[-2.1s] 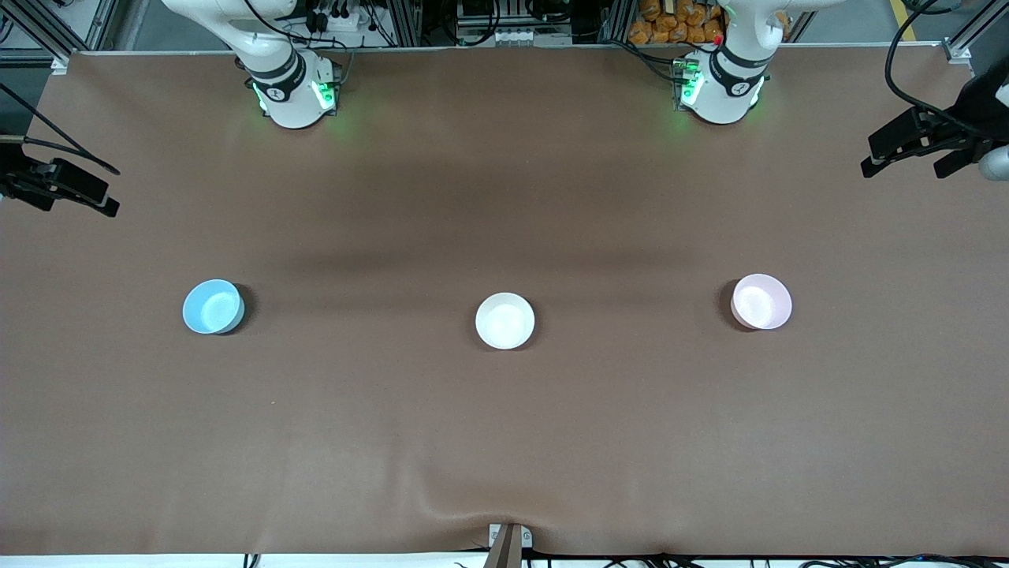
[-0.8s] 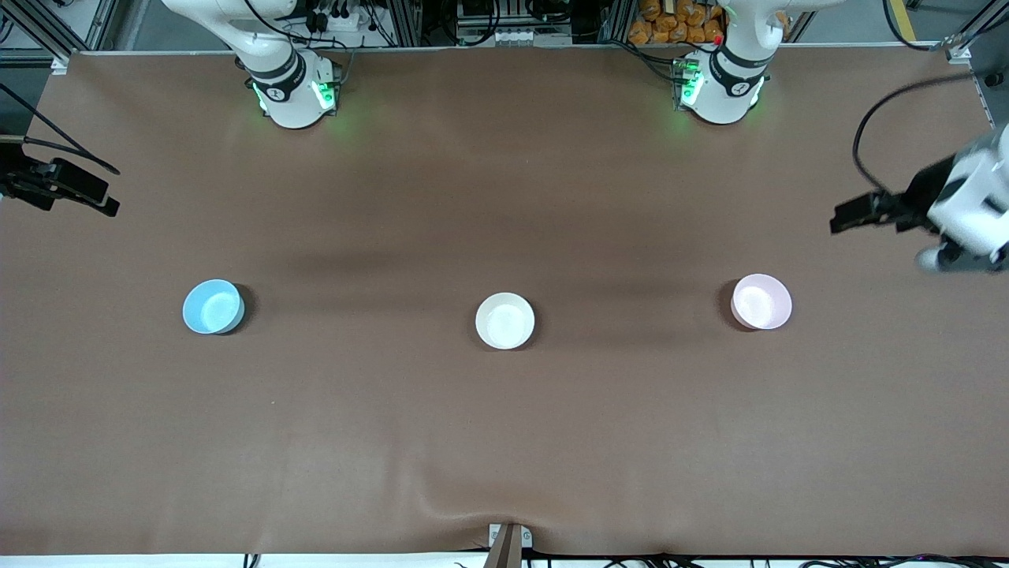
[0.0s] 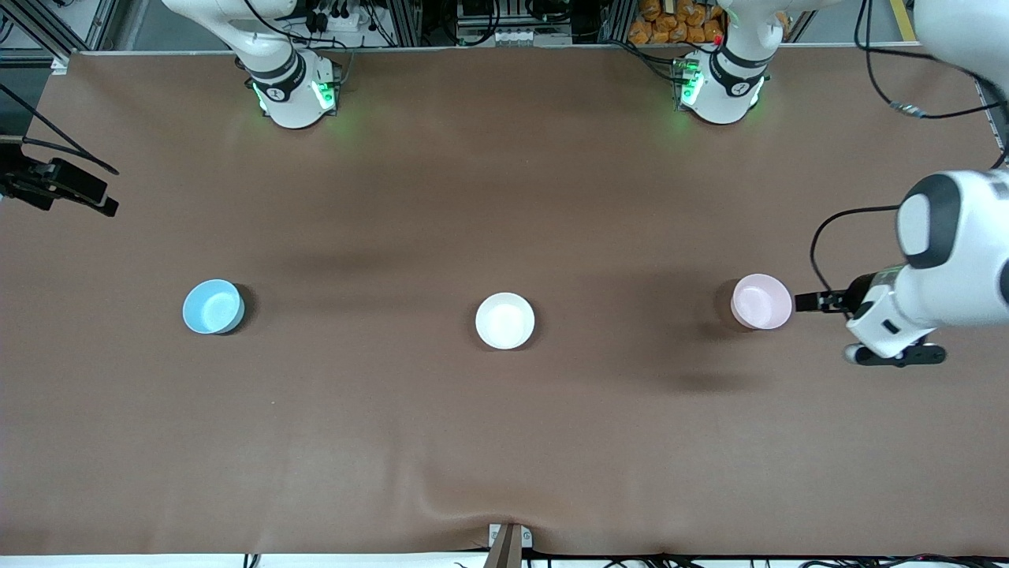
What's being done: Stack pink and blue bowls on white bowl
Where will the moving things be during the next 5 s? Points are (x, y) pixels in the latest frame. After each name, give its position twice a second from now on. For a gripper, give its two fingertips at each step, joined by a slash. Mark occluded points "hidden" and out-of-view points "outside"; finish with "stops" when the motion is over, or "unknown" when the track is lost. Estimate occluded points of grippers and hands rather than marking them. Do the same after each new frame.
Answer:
pink bowl: (761, 301) (761, 301) (761, 301) (761, 301) (757, 309) (723, 323) (640, 339) (555, 330) (514, 319) (507, 316) (503, 316)
robot's left gripper: (798, 304)/(848, 301) (771, 305)/(816, 303) (778, 302)/(815, 303) (775, 305)/(797, 306) (783, 307)/(784, 307) (770, 326)/(772, 326) (671, 337)/(672, 337) (580, 326)/(581, 326) (540, 313)/(541, 312) (533, 306)/(534, 306) (529, 309)/(530, 308)
robot's right gripper: (53, 204)/(112, 210) (53, 202)/(112, 207) (54, 201)/(113, 206) (54, 200)/(113, 206) (55, 198)/(114, 204) (55, 198)/(114, 204) (54, 198)/(113, 204) (56, 199)/(114, 206) (87, 224)/(142, 229) (132, 245)/(184, 249) (153, 265)/(200, 270)

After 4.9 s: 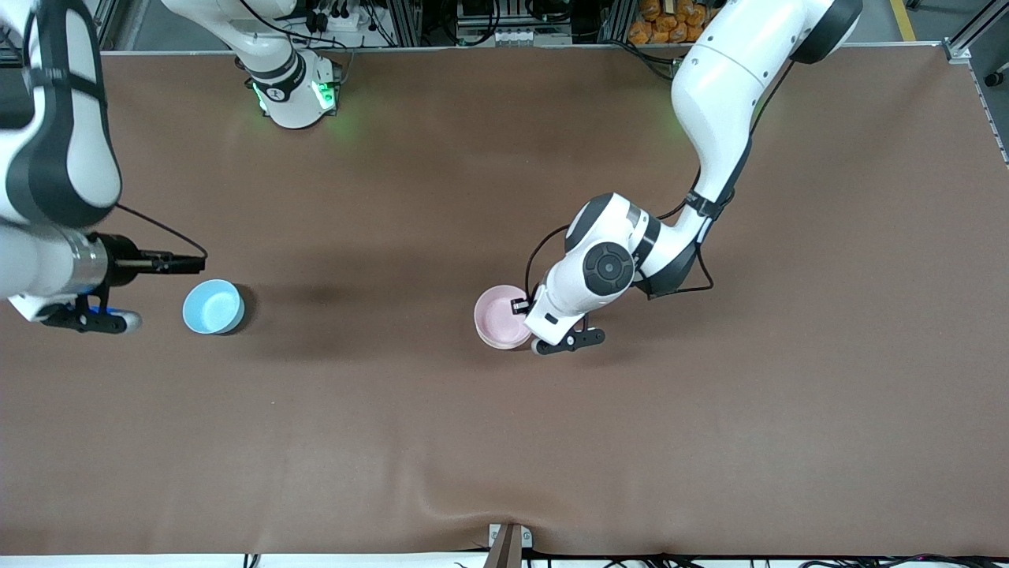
blue bowl: (213, 306) (213, 306) (213, 306) (213, 306) (219, 301) (226, 307) (284, 312) (385, 320) (449, 321) (484, 330) (498, 324)
robot's left gripper: (530, 308)/(531, 308) (529, 311)/(530, 311) (525, 317)/(530, 316) (513, 327)/(546, 320) (583, 347)/(627, 333) (666, 342)/(713, 325) (757, 285)/(812, 273) (809, 201)/(874, 197) (821, 187)/(887, 186) (836, 197)/(902, 196) (829, 196)/(895, 196)
robot's right gripper: (152, 259)/(201, 264) (152, 297)/(196, 300) (168, 307)/(208, 308) (179, 302)/(207, 302) (195, 302)/(197, 302) (198, 310)/(199, 310) (265, 315)/(266, 315) (364, 315)/(366, 315) (429, 311)/(431, 311) (463, 318)/(464, 319) (475, 309)/(476, 310)

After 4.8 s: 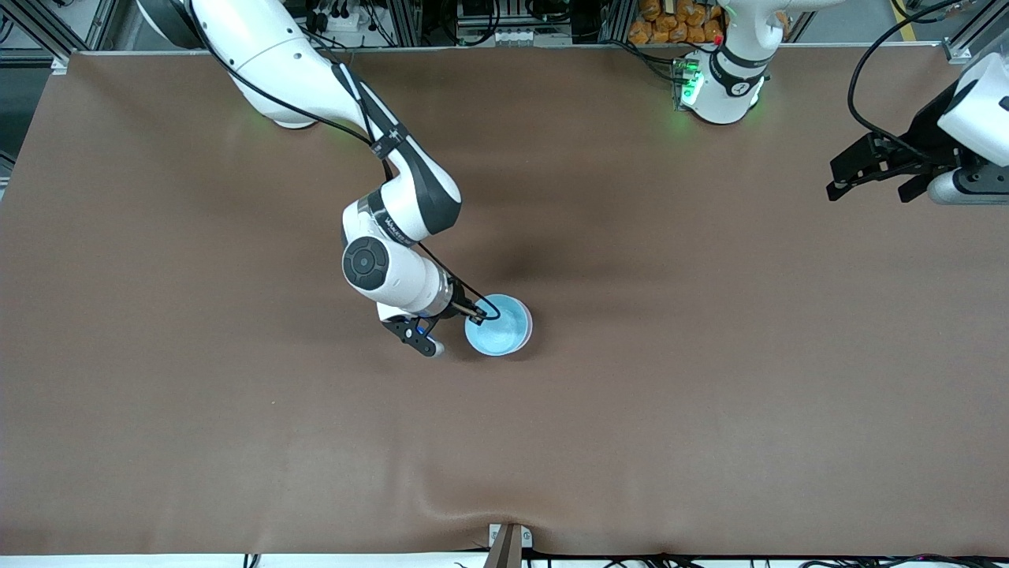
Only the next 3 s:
robot's right gripper: (475, 310)/(476, 311) (476, 306)/(478, 308) (461, 302)/(485, 318) (387, 309)/(426, 325) (200, 280)/(251, 280) (96, 207)/(156, 207) (84, 203)/(146, 203)

